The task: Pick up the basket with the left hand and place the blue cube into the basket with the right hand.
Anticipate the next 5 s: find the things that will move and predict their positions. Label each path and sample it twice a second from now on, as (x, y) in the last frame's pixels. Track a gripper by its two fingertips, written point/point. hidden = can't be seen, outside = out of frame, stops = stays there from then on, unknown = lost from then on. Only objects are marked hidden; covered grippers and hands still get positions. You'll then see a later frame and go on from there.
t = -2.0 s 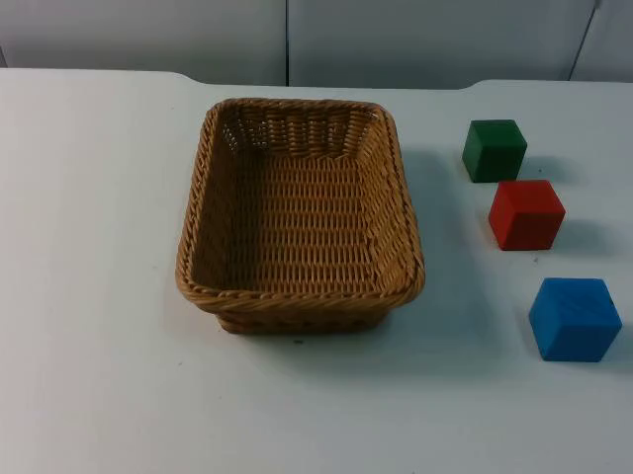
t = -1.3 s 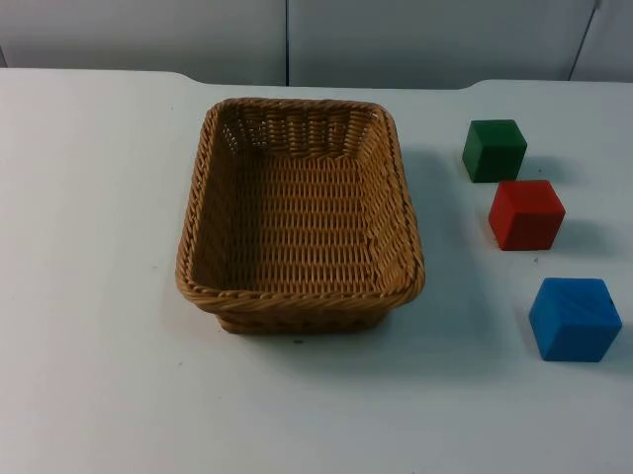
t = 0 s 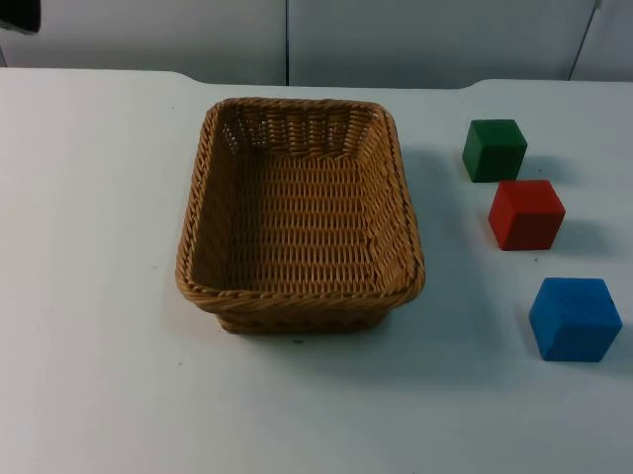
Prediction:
brown wicker basket: (302, 214) (302, 214) (302, 214) (302, 214) (302, 214) (269, 200) (231, 184) (195, 171) (174, 198) (154, 225) (142, 241)
left gripper: (37, 22)/(0, 49) (134, 51)/(64, 78) (184, 99)/(110, 121) (211, 155)/(147, 171) (238, 211)/(183, 220) (202, 201)/(159, 208) (157, 180)/(125, 185) (113, 163)/(92, 166) (94, 192)/(72, 195) (74, 221)/(52, 224) (62, 237)/(41, 240)

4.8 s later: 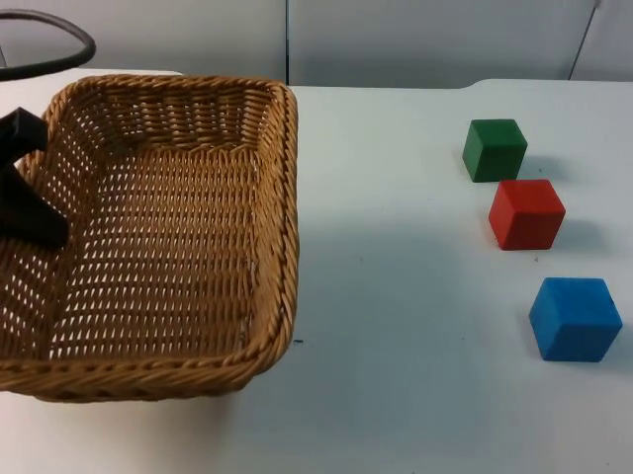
brown wicker basket: (143, 240) (140, 242) (137, 246) (136, 247) (135, 249) stops
blue cube: (575, 319) (575, 319) (575, 319) (575, 319) (568, 317) (561, 316) (547, 237) (436, 94) (285, 81) (220, 159) (206, 208)
right gripper: outside outside (620, 243)/(631, 255) (545, 293)/(631, 288) (534, 307)/(612, 300) (522, 321)/(591, 311) (505, 245)/(583, 233) (389, 101)/(479, 86) (247, 93)/(325, 70) (190, 178)/(255, 151) (171, 221)/(251, 190)

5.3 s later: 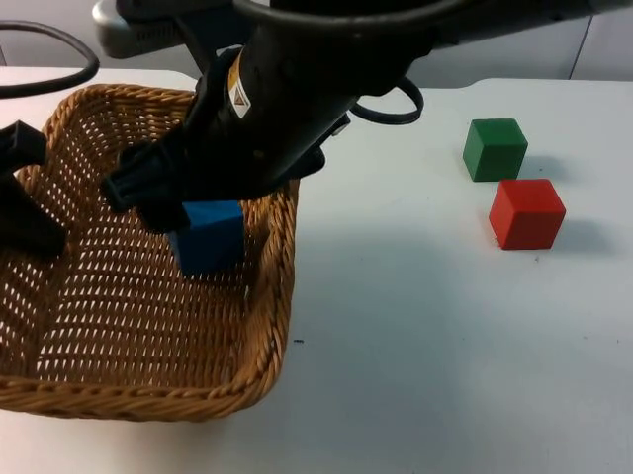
brown wicker basket: (136, 254) (136, 254) (133, 225) (143, 225) (173, 234) (198, 238) (207, 237) (207, 241) stops
blue cube: (202, 224) (202, 224) (195, 197) (200, 196) (220, 207) (244, 214) (248, 212) (248, 215) stops
left gripper: (61, 246)/(40, 249) (61, 246)/(40, 249) (58, 223)/(37, 226) (67, 225)/(46, 228) (97, 238)/(77, 241) (126, 243)/(107, 246) (135, 243)/(116, 246) (144, 232)/(106, 242) (153, 221)/(96, 238) outside outside
right gripper: (156, 226)/(265, 190) (170, 76)/(316, 25) (413, 196)/(564, 242) (602, 217)/(631, 267) outside outside outside outside outside outside outside

